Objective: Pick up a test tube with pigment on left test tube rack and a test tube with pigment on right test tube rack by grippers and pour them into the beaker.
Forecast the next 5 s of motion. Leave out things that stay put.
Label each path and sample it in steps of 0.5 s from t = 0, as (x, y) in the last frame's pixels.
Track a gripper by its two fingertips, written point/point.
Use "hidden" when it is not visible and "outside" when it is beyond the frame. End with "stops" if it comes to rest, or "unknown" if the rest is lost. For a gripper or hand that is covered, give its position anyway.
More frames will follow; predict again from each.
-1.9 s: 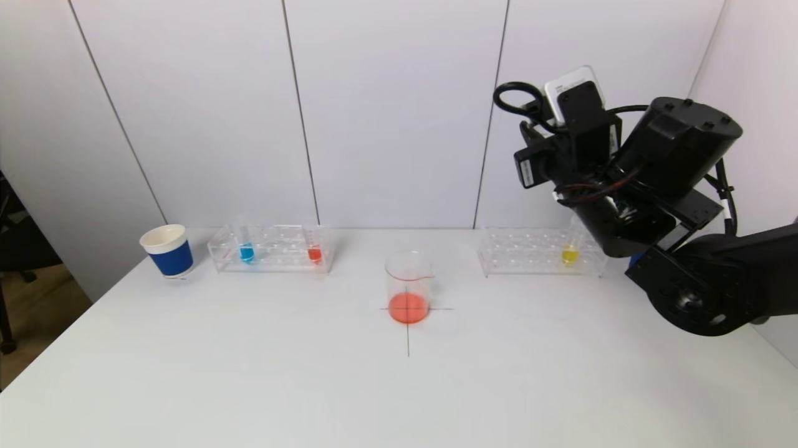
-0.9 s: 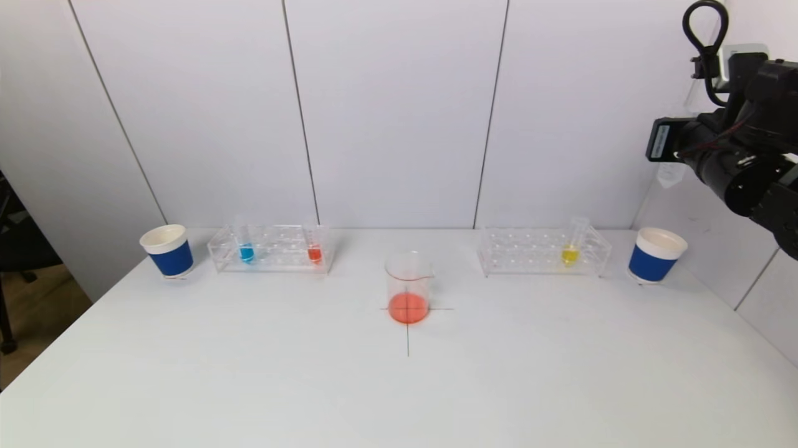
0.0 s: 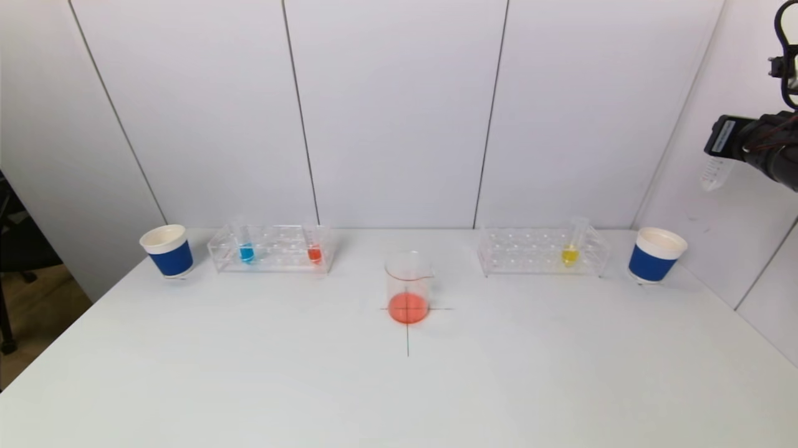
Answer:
empty clear test tube: (727, 146) (708, 163) (692, 184) (682, 206) (674, 222) (669, 230) (667, 233) (667, 233) (667, 236) (663, 248) (663, 248)
robot's right gripper: (725, 122)/(745, 125) (710, 141)/(727, 144) (687, 165)/(703, 168) (682, 188)/(697, 191) (676, 200)/(692, 204) (672, 207)/(687, 210) (670, 210)/(685, 214) (670, 210)/(685, 214) (666, 210)/(690, 215) (651, 206)/(707, 219) (654, 198)/(712, 211)

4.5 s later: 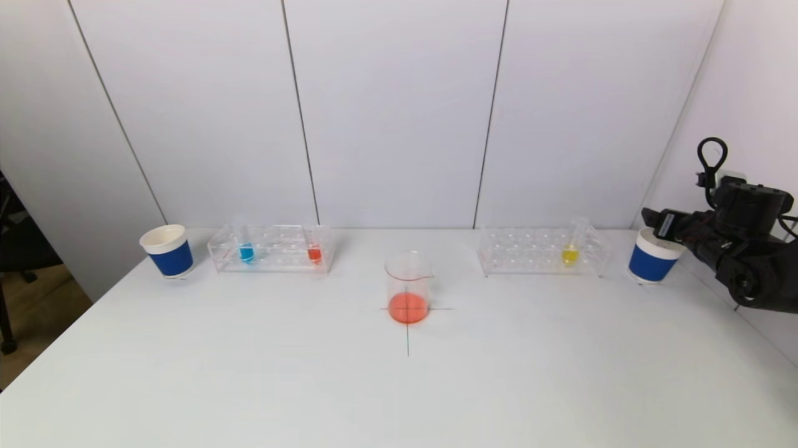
robot's right gripper: (651, 206)/(706, 219) (653, 199)/(712, 212) (673, 170)/(737, 182) (712, 144)/(787, 155) (764, 138)/outside outside outside outside outside outside outside

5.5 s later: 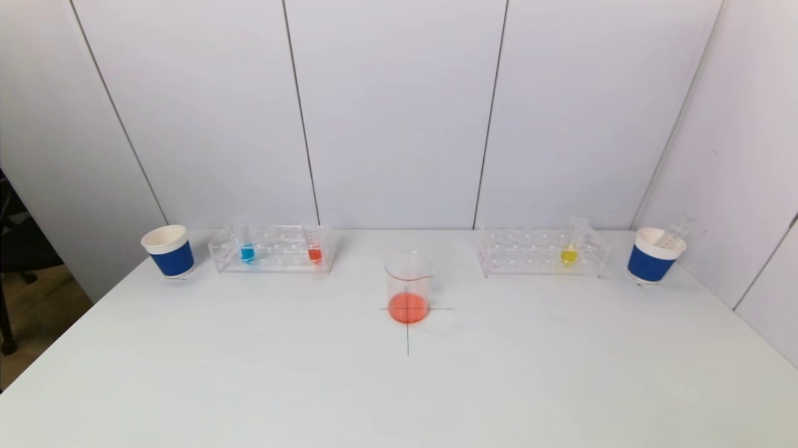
robot's left gripper: outside outside outside outside outside outside/(19, 238) (62, 179)/(146, 182) (136, 178)/(200, 179) (169, 200)/(221, 202) (188, 217)/(235, 221) (194, 230)/(238, 232)

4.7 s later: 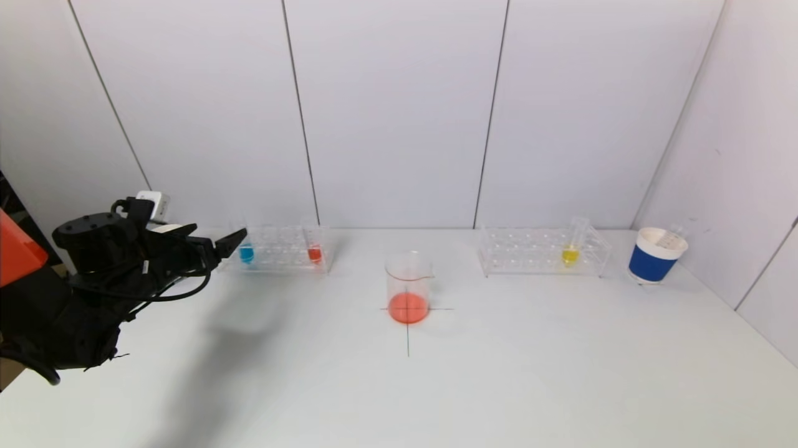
robot's left gripper: (192, 222)/(238, 225) (196, 231)/(240, 233) (201, 230)/(244, 232) (205, 226)/(247, 229) (209, 224)/(251, 227) (213, 223)/(254, 227) (210, 220)/(252, 223) (211, 219)/(253, 223) (211, 220)/(253, 223) (221, 218)/(262, 223) (223, 218)/(264, 222)

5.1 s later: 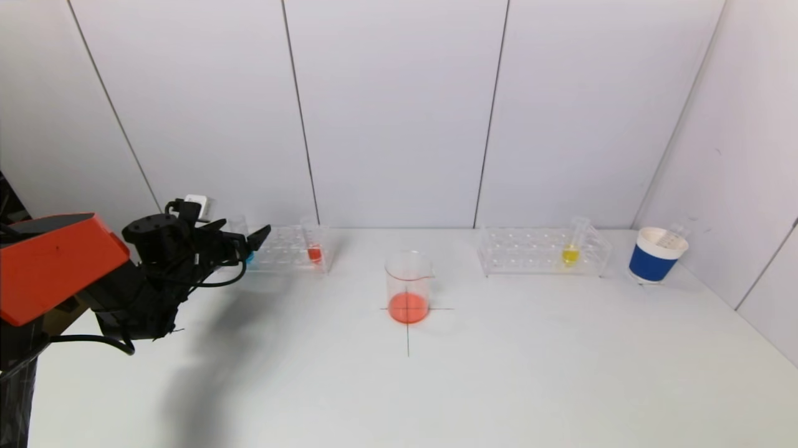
test tube with blue liquid: (243, 240) (243, 240) (243, 240) (243, 240) (243, 239) (243, 238) (239, 230) (236, 221) (229, 199) (225, 173) (244, 150)
robot's left gripper: (222, 218)/(264, 222) (219, 217)/(261, 221) (219, 217)/(260, 221) (223, 217)/(256, 221) (235, 219)/(244, 220) (235, 219)/(244, 220) (235, 217)/(244, 218) (229, 202)/(238, 203) (220, 179)/(230, 180) (214, 150)/(225, 151) (230, 123)/(241, 124)

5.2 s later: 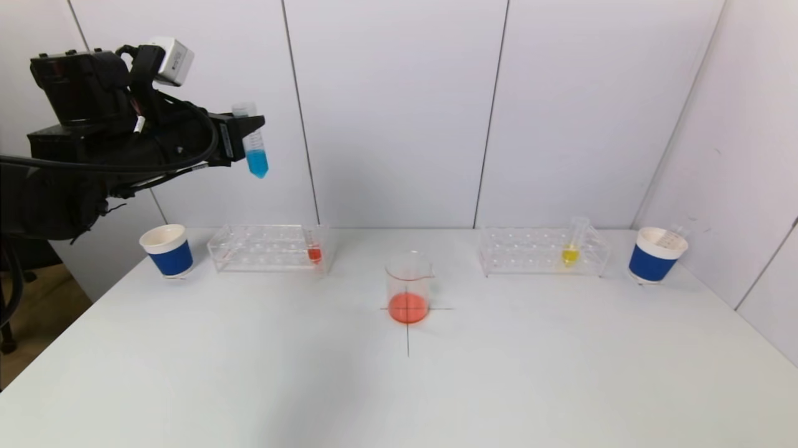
test tube with blue liquid: (252, 141) (272, 116) (297, 126) (320, 138) (334, 151) (358, 168) (376, 188) (384, 205) (385, 217) (383, 228) (383, 235)
robot's left gripper: (241, 111)/(252, 113) (264, 78)/(277, 82) (305, 84)/(317, 91) (323, 110)/(334, 122) (339, 125)/(347, 138) (372, 146)/(379, 159) (392, 163)/(398, 177) (400, 187)/(404, 201) (400, 196)/(404, 210) (397, 214)/(400, 228) (396, 222)/(399, 236)

